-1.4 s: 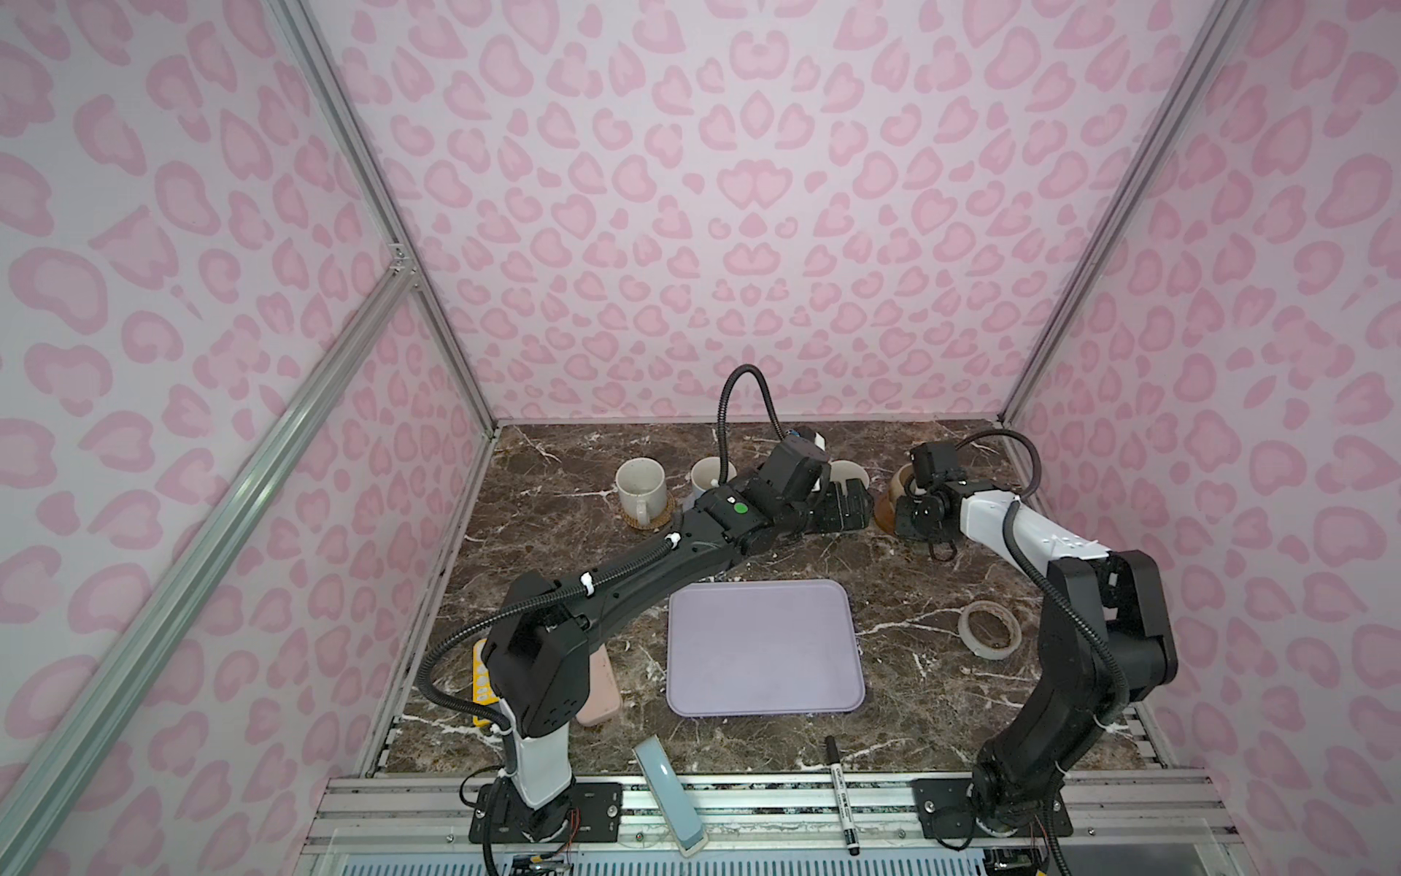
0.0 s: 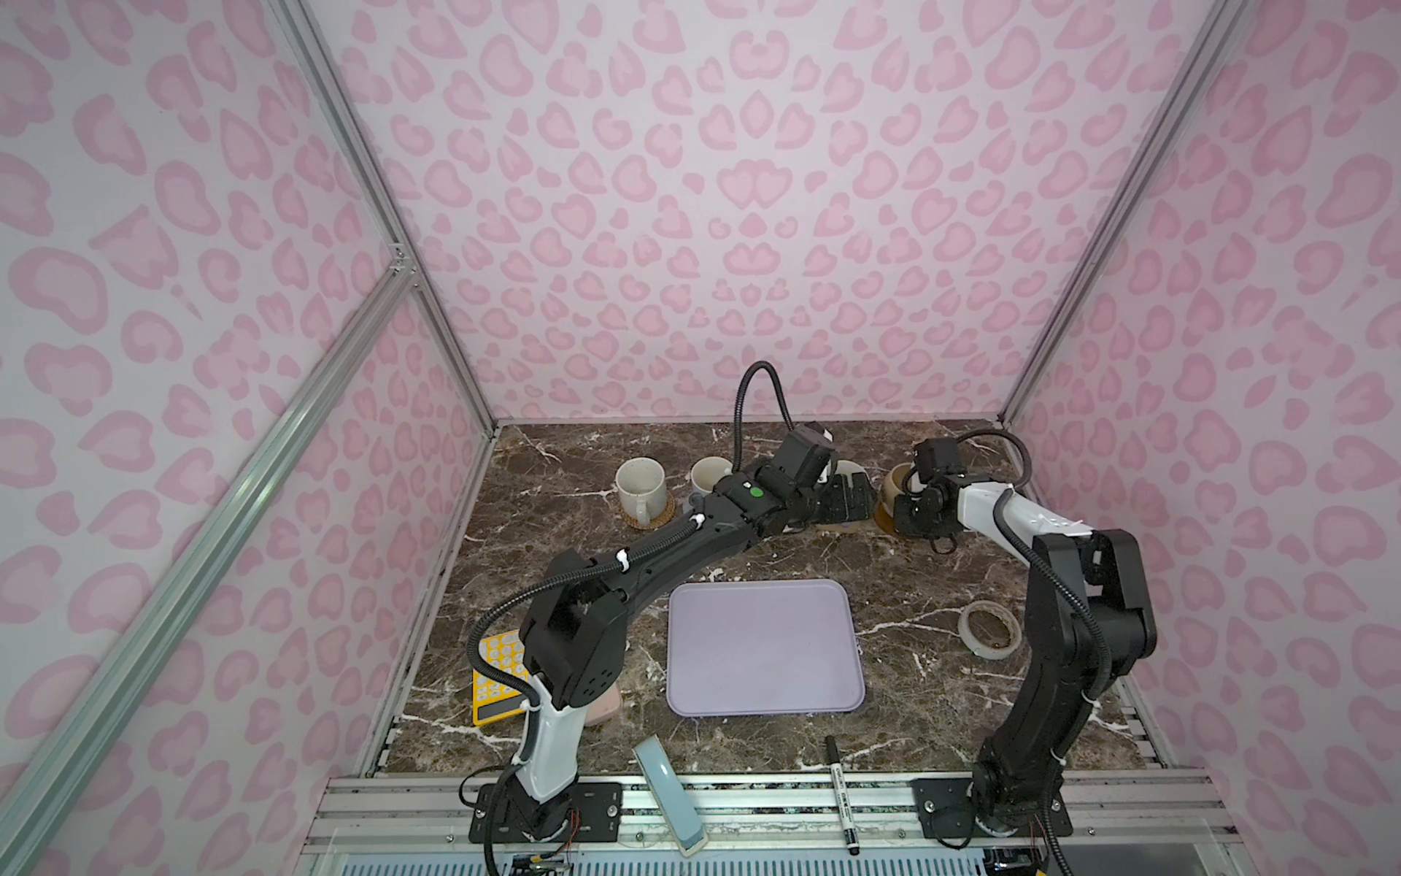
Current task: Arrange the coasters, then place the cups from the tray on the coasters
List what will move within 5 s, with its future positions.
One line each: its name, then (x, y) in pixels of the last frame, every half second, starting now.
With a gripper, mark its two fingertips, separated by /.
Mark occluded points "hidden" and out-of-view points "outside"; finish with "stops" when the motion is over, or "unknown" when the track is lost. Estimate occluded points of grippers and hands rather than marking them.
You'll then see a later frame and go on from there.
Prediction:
robot's left gripper: (829, 501)/(877, 495) (828, 506)/(876, 499) (829, 505)/(877, 498) (828, 507)/(875, 500) (827, 507)/(874, 499) (827, 507)/(874, 499) (816, 502)/(864, 494) (714, 503)/(767, 498) (542, 542)/(602, 523) (502, 567)/(556, 546) (517, 552)/(569, 537)
robot's right gripper: (904, 527)/(912, 528) (905, 528)/(913, 529) (904, 529)/(912, 530) (903, 529)/(911, 530) (905, 533)/(917, 535) (907, 533)/(925, 535) (911, 528)/(933, 531) (888, 525)/(948, 526) (909, 540)/(967, 542) (932, 543)/(989, 550) (923, 538)/(979, 544)

